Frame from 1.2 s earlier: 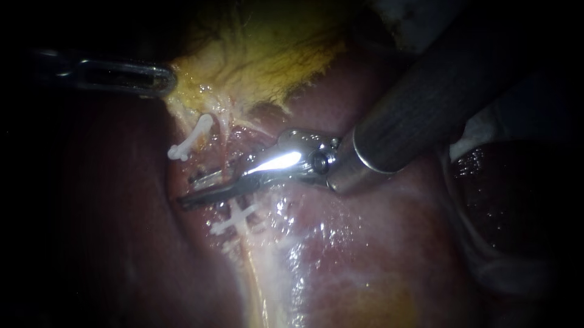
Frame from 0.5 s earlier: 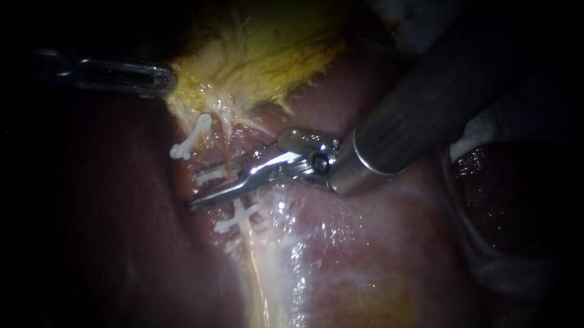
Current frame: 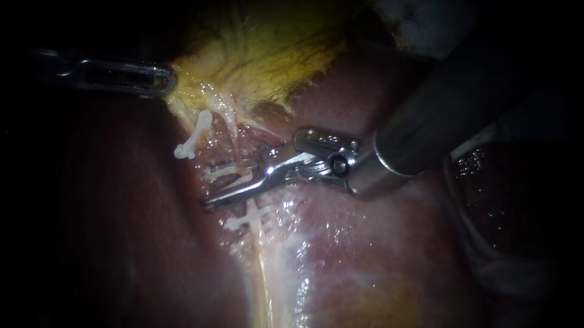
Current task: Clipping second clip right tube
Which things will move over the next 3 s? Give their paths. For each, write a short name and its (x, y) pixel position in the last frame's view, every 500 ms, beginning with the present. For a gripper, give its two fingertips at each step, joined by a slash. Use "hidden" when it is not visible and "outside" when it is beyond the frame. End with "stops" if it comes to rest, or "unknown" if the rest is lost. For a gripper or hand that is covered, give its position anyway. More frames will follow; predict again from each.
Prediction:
white surgical clip: (229, 179) (246, 174) (247, 185) (238, 198) (240, 218) (234, 214) (232, 208)
right gripper: (204, 169)/(205, 205) (218, 165)/(225, 198) (217, 174)/(231, 216) (207, 184)/(223, 234) (208, 209)/(226, 250) (204, 216)/(216, 240) (202, 215)/(206, 226)

